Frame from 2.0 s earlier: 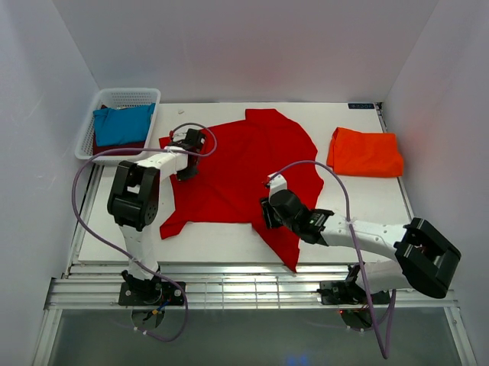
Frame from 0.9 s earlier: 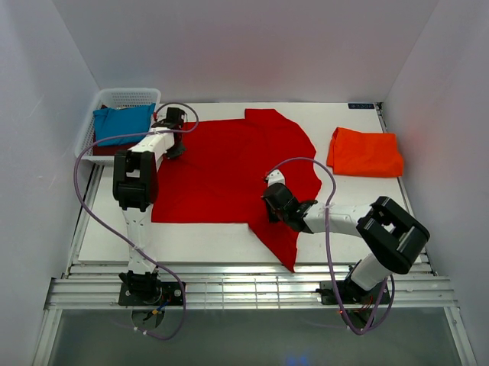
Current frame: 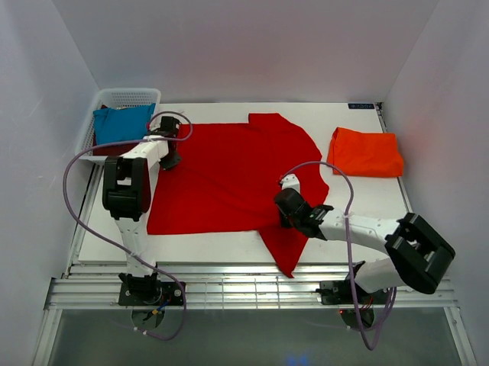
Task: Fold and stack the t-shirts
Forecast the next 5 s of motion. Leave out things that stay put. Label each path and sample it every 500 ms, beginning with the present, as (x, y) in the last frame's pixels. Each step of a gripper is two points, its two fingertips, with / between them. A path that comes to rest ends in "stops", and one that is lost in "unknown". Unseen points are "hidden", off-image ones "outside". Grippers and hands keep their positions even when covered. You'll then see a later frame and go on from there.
robot's left gripper: (169, 169)/(169, 169) (192, 143)/(192, 143) (196, 157)/(196, 157) stops
robot's right gripper: (282, 216)/(288, 215) (283, 225)/(293, 223) (285, 232)/(290, 231) (285, 234)/(286, 233) (273, 239)/(273, 239) (275, 251)/(276, 250) (275, 251)/(277, 250) (276, 252)/(277, 251) (270, 251)/(272, 251) (262, 256)/(270, 252) (273, 245)/(284, 241)

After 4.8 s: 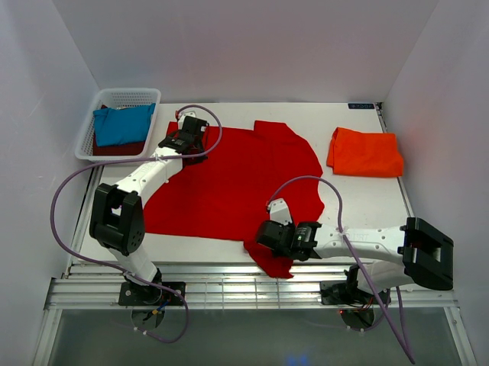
red t-shirt: (238, 188) (238, 188) (238, 188) (238, 188) (238, 190) (238, 198) (238, 199) (238, 199) (239, 198) (242, 191) (244, 189)
robot's left gripper: (196, 158)/(196, 158) (196, 159)/(196, 159) (196, 159)/(196, 159) (196, 159)/(196, 159) (196, 159)/(196, 159) (196, 159)/(196, 159) (196, 153)/(196, 153) (186, 150)/(186, 150) (193, 170)/(193, 170) (195, 167)/(195, 167) (196, 165)/(196, 165)
robot's right gripper: (276, 246)/(288, 242) (267, 246)/(276, 242) (271, 250)/(274, 249) (259, 256)/(260, 255) (252, 283)/(253, 282) (240, 293)/(250, 280) (277, 198)/(277, 198) (283, 179)/(284, 179) (289, 172)/(290, 172) (285, 151)/(286, 151) (288, 145)/(288, 145)

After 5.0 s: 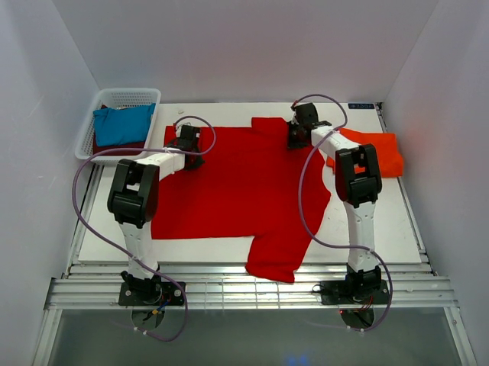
red t-shirt: (244, 189) (244, 189) (243, 195) (243, 201) stops
robot's left gripper: (196, 165)/(196, 165) (197, 167)/(197, 167) (197, 178)/(197, 178) (197, 173)/(197, 173) (206, 155)/(206, 155) (204, 161)/(204, 161) (203, 165)/(203, 165) (202, 168)/(202, 168) stops
robot's right gripper: (288, 146)/(289, 146) (288, 153)/(288, 153) (289, 171)/(290, 171) (288, 157)/(295, 157) (293, 135)/(297, 135) (287, 136)/(291, 137) (282, 137)/(287, 138) (276, 147)/(280, 148) (273, 141)/(277, 143) (271, 135)/(274, 137) (264, 137)/(269, 139)

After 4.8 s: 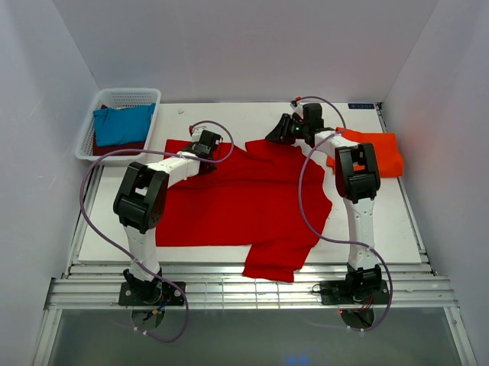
robot's left gripper: (204, 169)/(204, 169) (204, 160)/(204, 160) (202, 152)/(202, 152) (202, 153)/(202, 153) (202, 153)/(202, 153) (202, 153)/(202, 153) (201, 158)/(201, 158) (197, 167)/(197, 167) (180, 165)/(180, 165) (174, 149)/(174, 149) (175, 150)/(175, 150)
robot's right gripper: (266, 137)/(269, 138) (265, 135)/(272, 137) (264, 141)/(271, 142) (263, 129)/(271, 130) (266, 138)/(274, 138) (271, 140)/(271, 140) (275, 120)/(276, 120) (272, 183)/(272, 183) (278, 183)/(287, 181) (281, 178)/(289, 177) (286, 170)/(294, 169)

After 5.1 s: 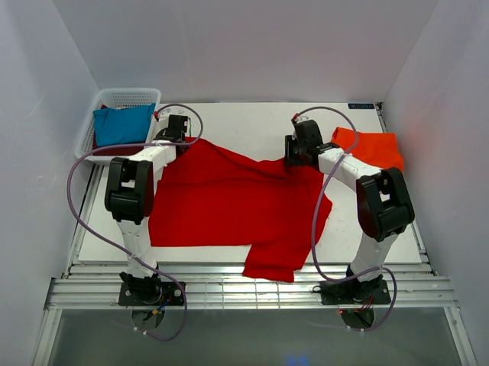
robot's left gripper: (176, 150)/(176, 150) (176, 150)/(176, 150) (178, 152)/(178, 152) (178, 153)/(178, 153) (180, 154)/(180, 154) (180, 153)/(182, 153) (181, 151)/(181, 151) (178, 147)/(178, 147) (181, 155)/(181, 155) (183, 145)/(183, 145) (175, 132)/(179, 131)
robot's right gripper: (286, 160)/(293, 160) (287, 163)/(294, 163) (289, 146)/(297, 146) (282, 156)/(289, 158) (283, 151)/(291, 152) (283, 159)/(293, 161) (285, 162)/(285, 162) (279, 142)/(280, 142) (277, 192)/(285, 189) (281, 186)/(293, 183) (278, 190)/(289, 187)

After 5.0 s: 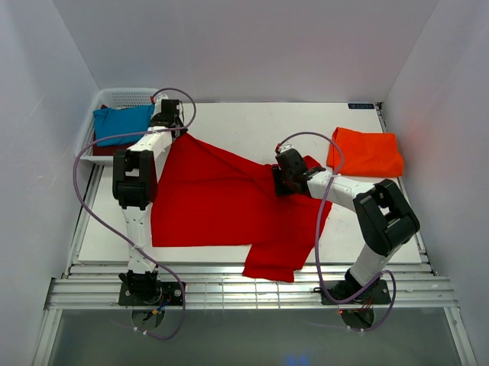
robot's left gripper: (175, 133)/(180, 130) (179, 132)/(188, 127) (178, 131)/(184, 128) (179, 130)/(180, 129) (175, 136)/(175, 136) (174, 140)/(174, 140) stops
robot's right gripper: (278, 190)/(289, 188) (278, 191)/(289, 188) (277, 190)/(289, 188) (282, 191)/(286, 191) (276, 158)/(278, 157) (261, 193)/(266, 190) (274, 177)/(285, 173) (269, 178)/(278, 174) (263, 182)/(272, 177) (264, 186)/(268, 183) (267, 181)/(268, 181)

